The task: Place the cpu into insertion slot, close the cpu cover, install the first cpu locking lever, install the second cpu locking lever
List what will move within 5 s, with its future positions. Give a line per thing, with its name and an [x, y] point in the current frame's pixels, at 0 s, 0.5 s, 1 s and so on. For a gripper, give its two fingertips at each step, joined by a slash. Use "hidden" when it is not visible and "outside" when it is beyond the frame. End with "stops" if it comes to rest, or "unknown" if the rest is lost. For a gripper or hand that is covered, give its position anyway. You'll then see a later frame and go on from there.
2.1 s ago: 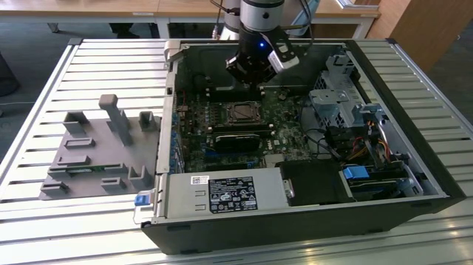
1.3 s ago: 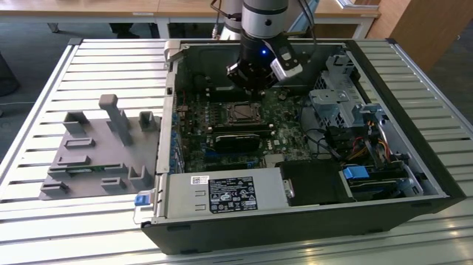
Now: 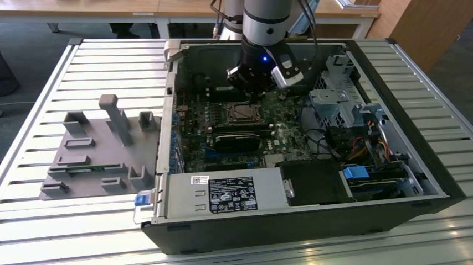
gripper: [255, 115]/[255, 115] [255, 116]/[255, 116] [256, 119]/[255, 119] [256, 120]/[255, 120] [256, 123]/[256, 123] [256, 125]/[256, 125] [256, 127]/[255, 127] [253, 128]/[253, 128] [248, 129]/[248, 129] [244, 131]/[244, 131] [243, 132]/[243, 132]

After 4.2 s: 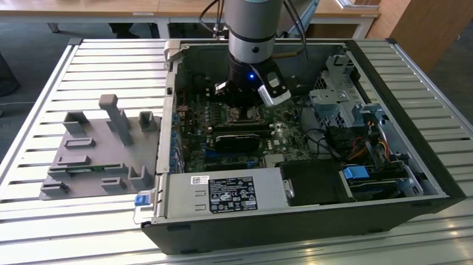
gripper: [246, 130]/[246, 130] [244, 131]/[243, 131] [243, 132]/[243, 132] [242, 133]/[241, 133] [240, 134]/[240, 134] [240, 135]/[240, 135] [240, 136]/[240, 136] [239, 137]/[238, 137] [236, 137]/[236, 137] stops

